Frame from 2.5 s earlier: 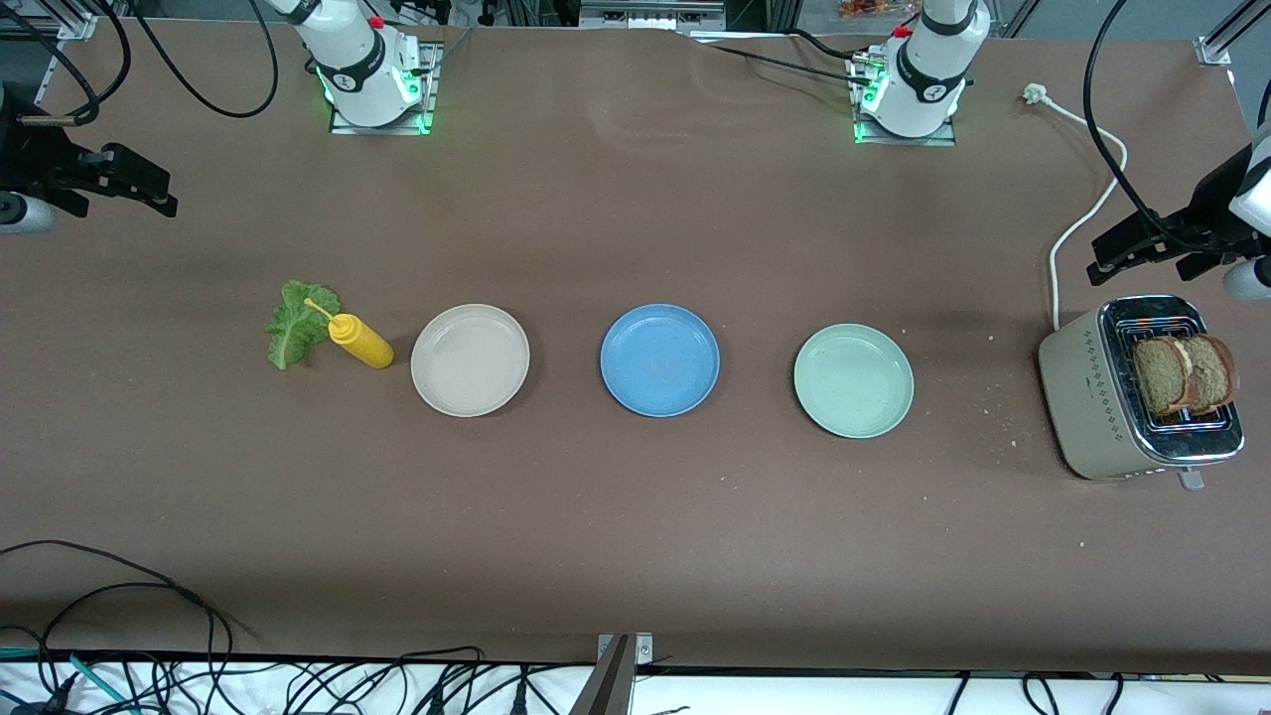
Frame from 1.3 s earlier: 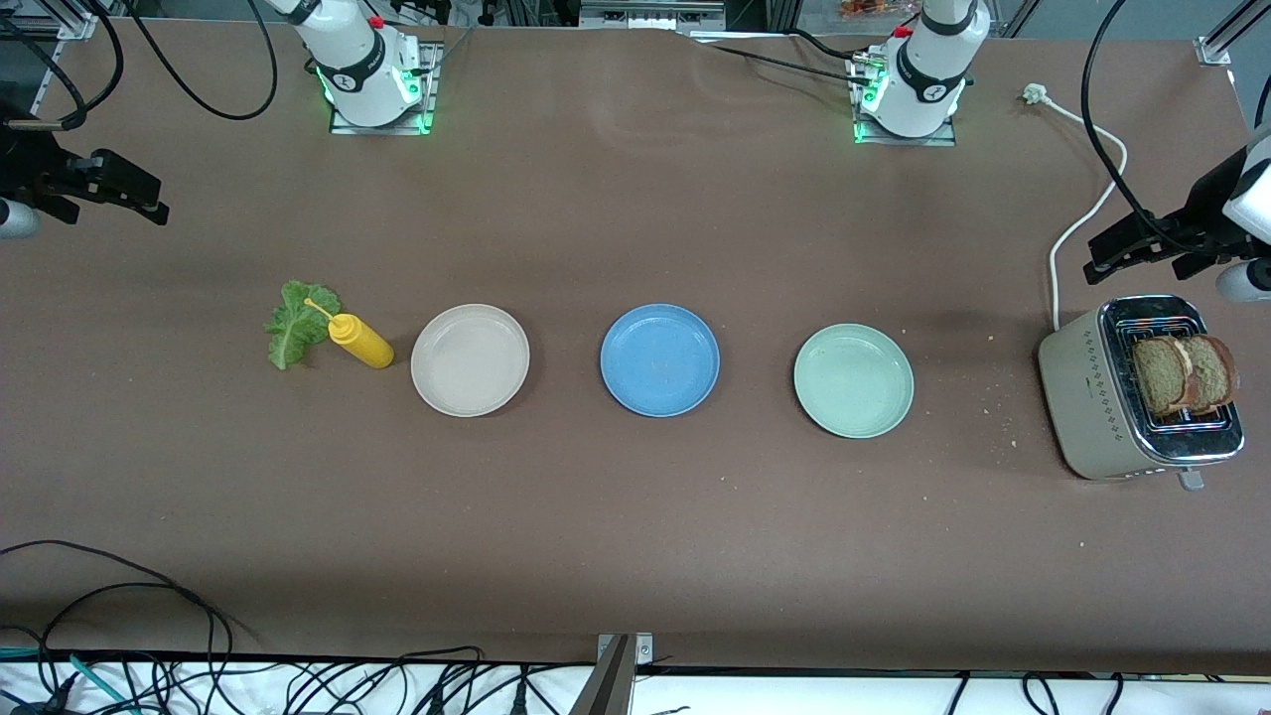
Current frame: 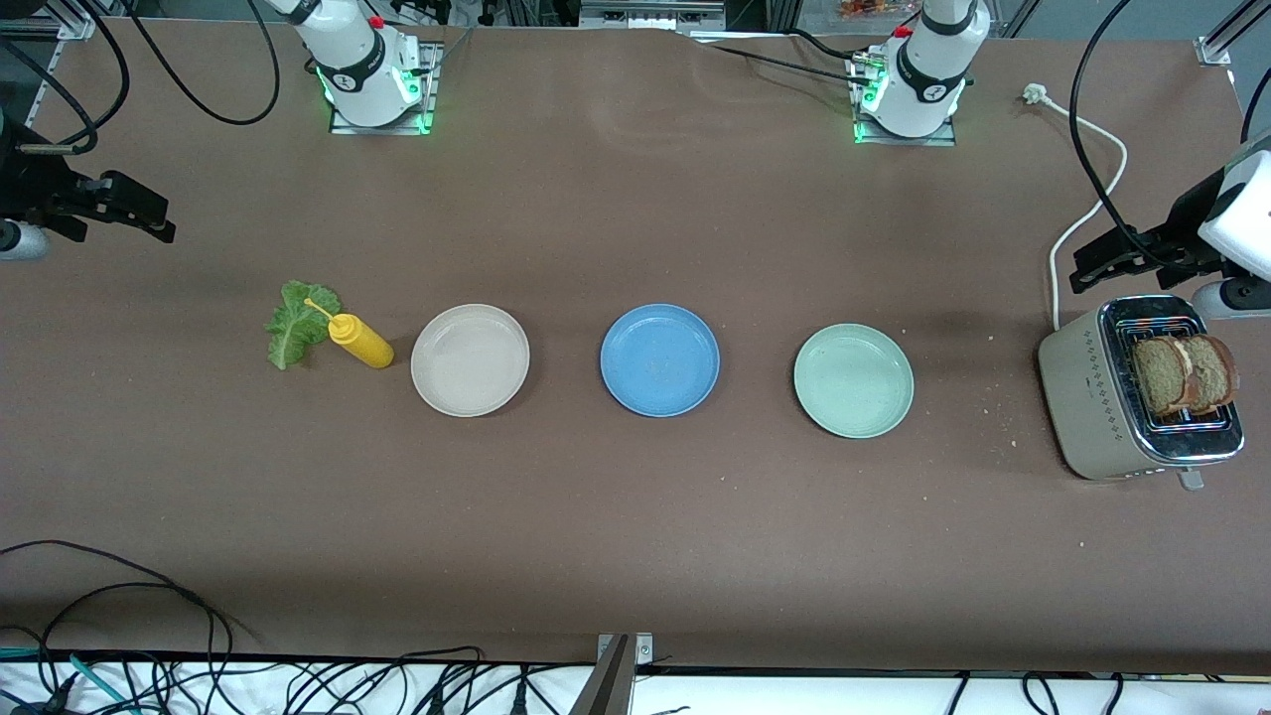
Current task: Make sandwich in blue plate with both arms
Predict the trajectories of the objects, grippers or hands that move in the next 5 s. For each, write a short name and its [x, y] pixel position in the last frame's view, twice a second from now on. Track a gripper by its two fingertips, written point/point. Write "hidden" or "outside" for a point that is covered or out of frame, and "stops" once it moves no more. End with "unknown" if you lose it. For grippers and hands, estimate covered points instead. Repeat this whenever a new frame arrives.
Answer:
robot's left gripper: [1076, 284]/[1157, 280] [1075, 285]/[1155, 281] [1075, 285]/[1155, 281] [1075, 285]/[1155, 281] [1074, 285]/[1155, 281] [1074, 285]/[1155, 281] [1076, 285]/[1156, 281] [1123, 297]/[1201, 291] [1168, 341]/[1241, 335] [1164, 373]/[1234, 366] [1145, 386]/[1208, 380]

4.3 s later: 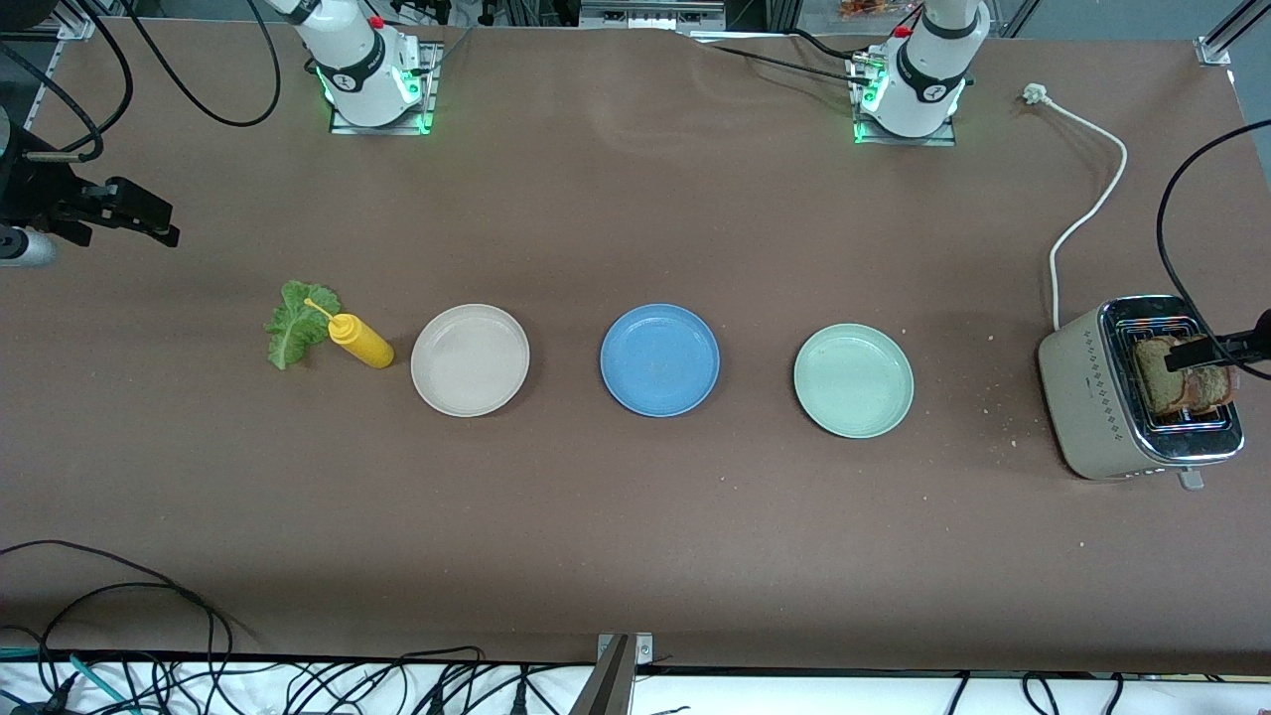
slice of brown bread: [1164, 375] [1164, 375] [1163, 375] [1159, 375] [1162, 375] [1200, 359] [1161, 337] [987, 330] [804, 342] [698, 359] [667, 363]
robot's left gripper: [1172, 362]/[1245, 355] [1149, 386]/[1215, 379] [1141, 386]/[1200, 380] [1145, 385]/[1177, 381] [1157, 385]/[1168, 383] [1213, 365]/[1224, 364] [1199, 332]/[1207, 331] [1008, 317]/[1013, 315] [812, 339]/[817, 337] [705, 358]/[709, 355] [677, 357]/[681, 354]
robot's right gripper: [91, 239]/[172, 240] [91, 239]/[172, 240] [91, 239]/[172, 240] [91, 239]/[172, 240] [97, 239]/[178, 239] [109, 219]/[188, 220] [107, 217]/[186, 218] [100, 215]/[180, 216] stops

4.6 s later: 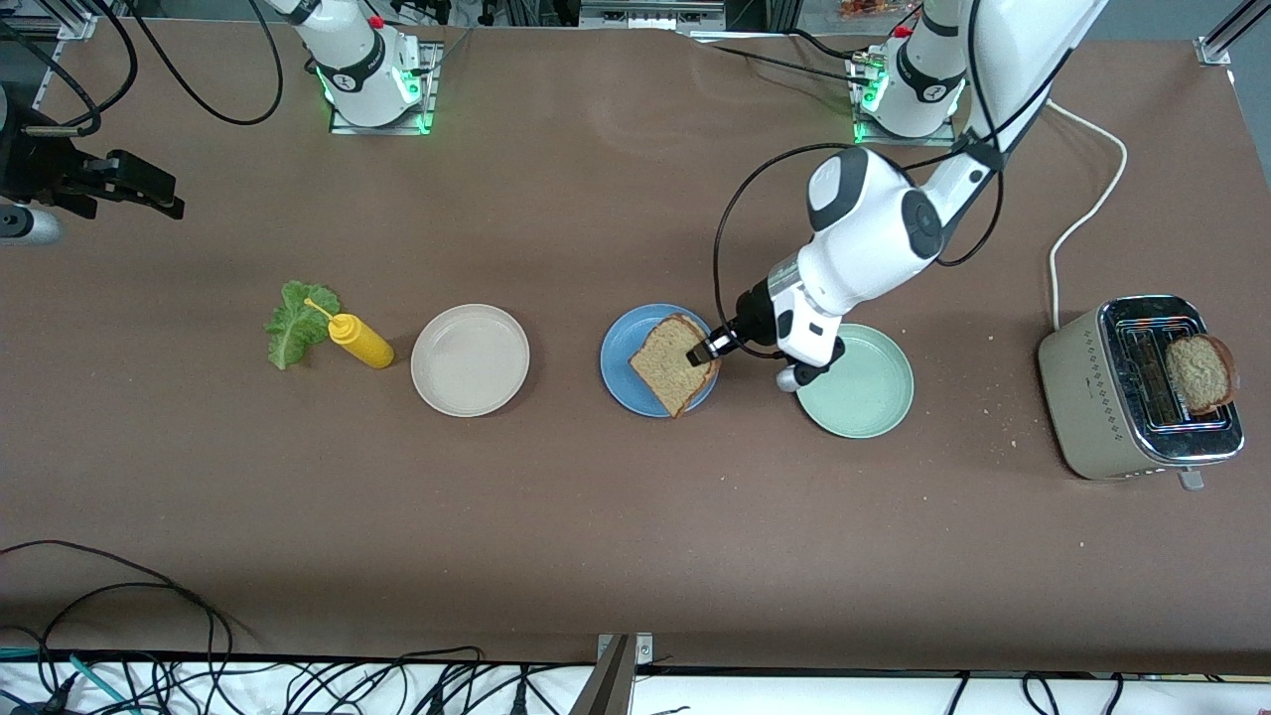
slice of brown bread: [673, 363] [665, 363] [656, 363] [648, 363] [652, 365] stops
robot's left gripper: [689, 359]/[693, 357] [675, 356]/[679, 354] [668, 360]/[672, 358] [655, 361]/[660, 359] [656, 365]/[660, 362] [655, 373]/[673, 362] [659, 376]/[698, 353] [673, 365]/[717, 347] [700, 363]/[748, 346] [816, 378]/[869, 357] [963, 353]/[1030, 337]

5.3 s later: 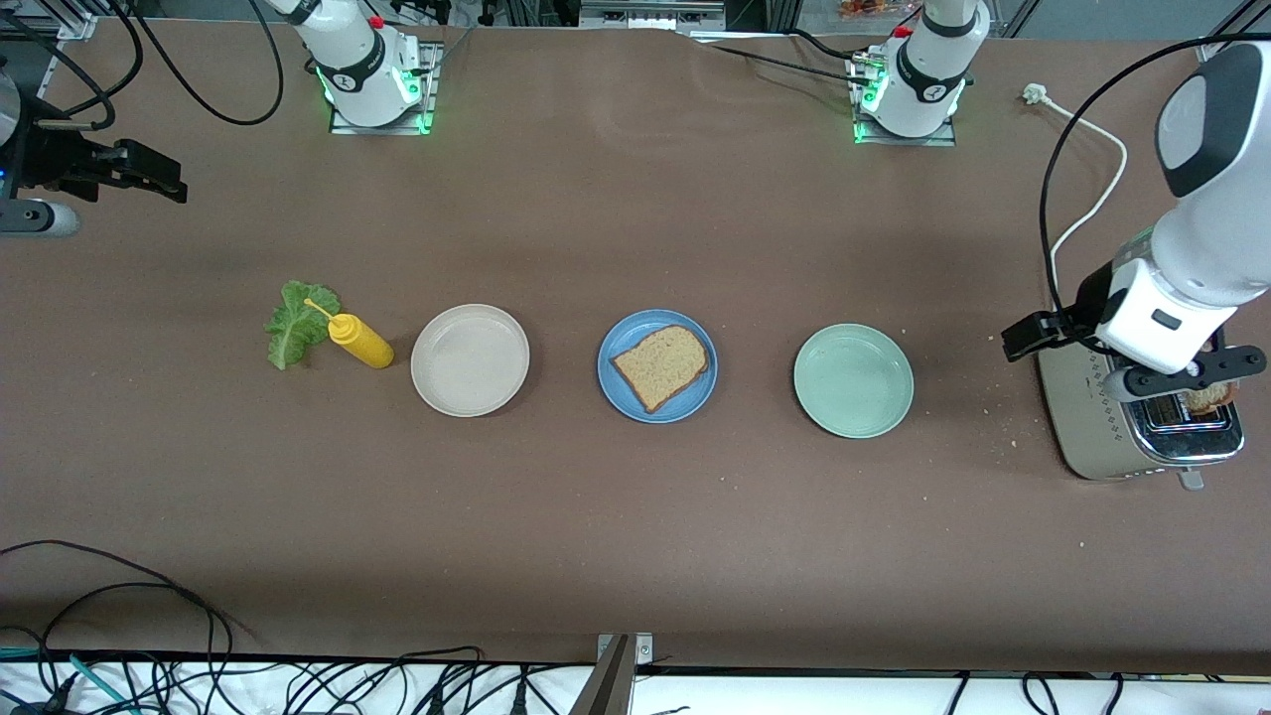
green lettuce leaf: [300, 324] [300, 324] [300, 324] [300, 324] [300, 323] [300, 322] [285, 317] [246, 291] [296, 280] [438, 301] [595, 332]
robot's right gripper: [99, 194]/[181, 195] [102, 212]/[180, 217] [118, 264]/[186, 273] [194, 304]/[249, 316] [244, 332]/[290, 345] [270, 346]/[292, 352] [269, 352]/[271, 353] [217, 335]/[220, 336] [262, 321]/[265, 322] [428, 344]/[431, 345] [561, 364]/[563, 366]

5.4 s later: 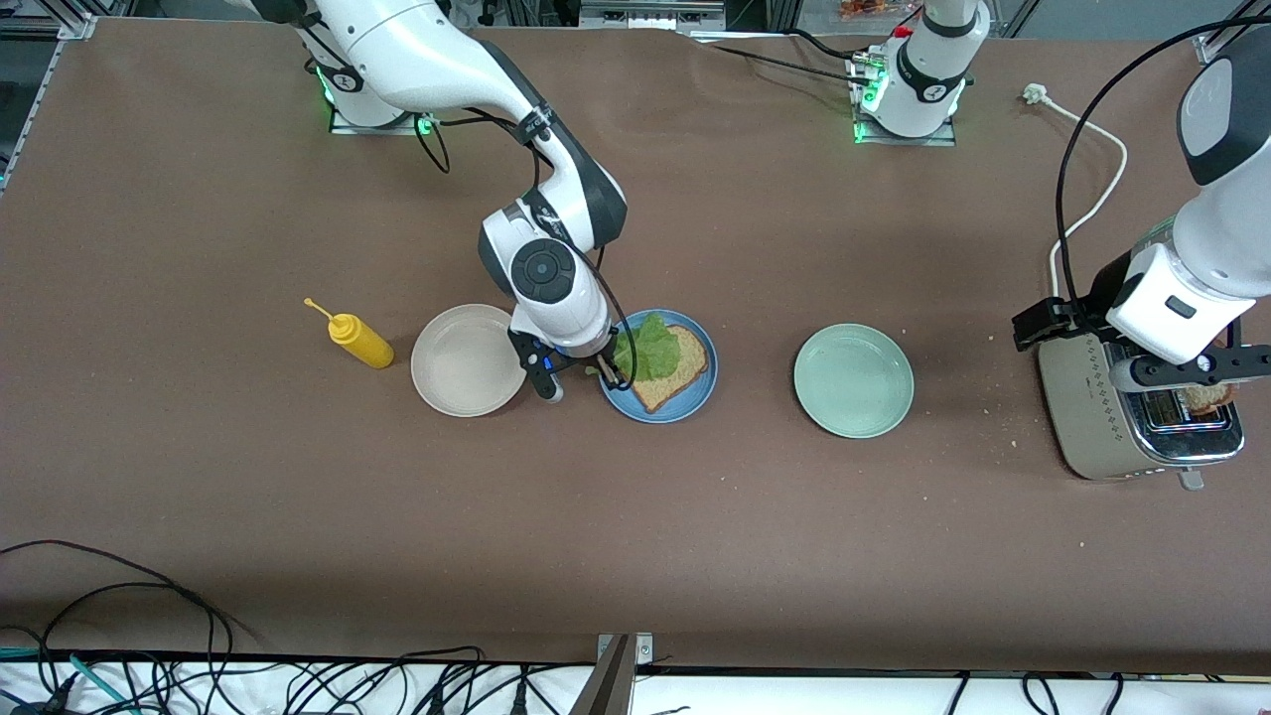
robot's right gripper: [606, 368]/[607, 370] [619, 365]/[620, 367] [617, 353]/[631, 378] [583, 357]/[619, 395] [490, 362]/[546, 383] [347, 367]/[416, 363] [235, 336]/[306, 322] [189, 300]/[255, 281] [175, 296]/[213, 256] [239, 339]/[253, 290] [296, 361]/[301, 310]

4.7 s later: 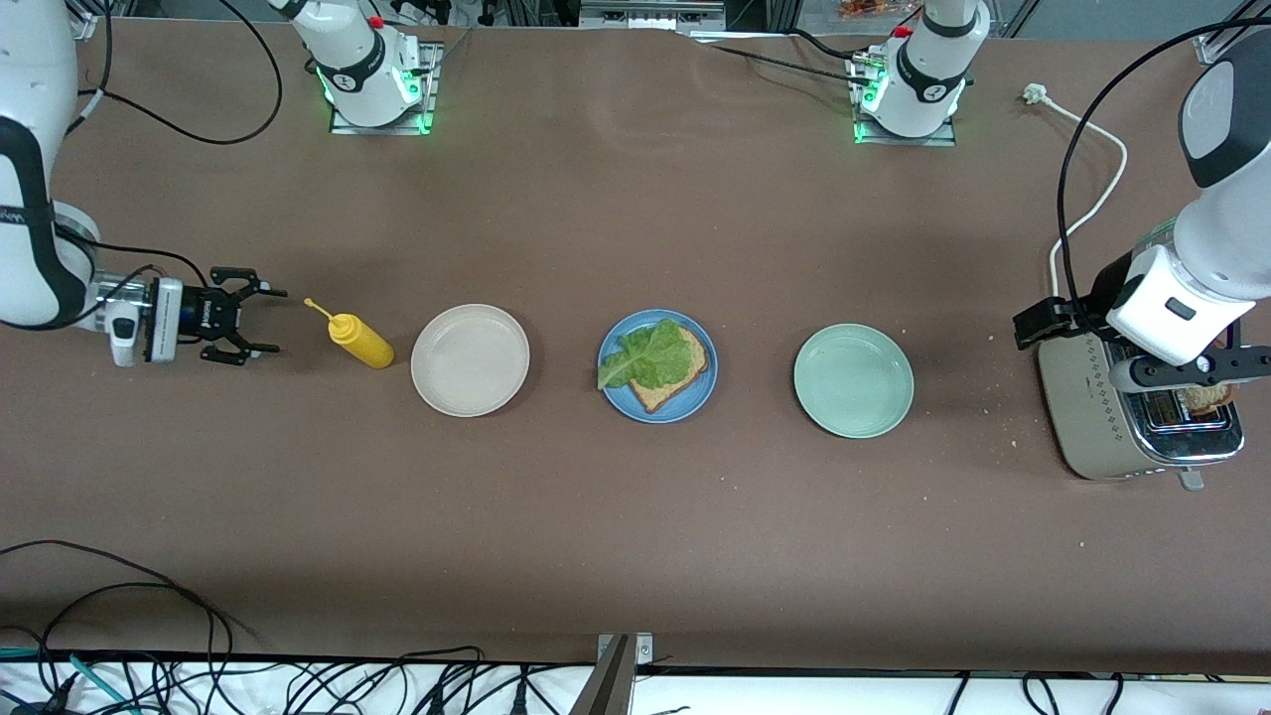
yellow mustard bottle: [357, 338] [357, 338] [357, 338] [357, 338] [361, 340] [349, 349] [329, 359] [386, 348] [443, 338] [496, 329] [519, 320]
robot's left gripper: [1021, 340]/[1097, 333] [1021, 340]/[1097, 333] [1021, 340]/[1097, 333] [1021, 340]/[1097, 333] [1021, 340]/[1097, 333] [1021, 340]/[1097, 333] [1022, 339]/[1099, 334] [1121, 336]/[1199, 332] [1236, 334]/outside [1254, 375]/outside [1208, 389]/[1267, 381]
robot's right gripper: [277, 347]/[285, 296] [308, 374]/[312, 322] [338, 375]/[339, 323] [362, 367]/[361, 317] [378, 355]/[377, 331] [367, 355]/[367, 348] [339, 364]/[339, 360] [390, 377]/[392, 372] [443, 362]/[446, 357] [492, 341]/[494, 336] [524, 331]/[525, 325]

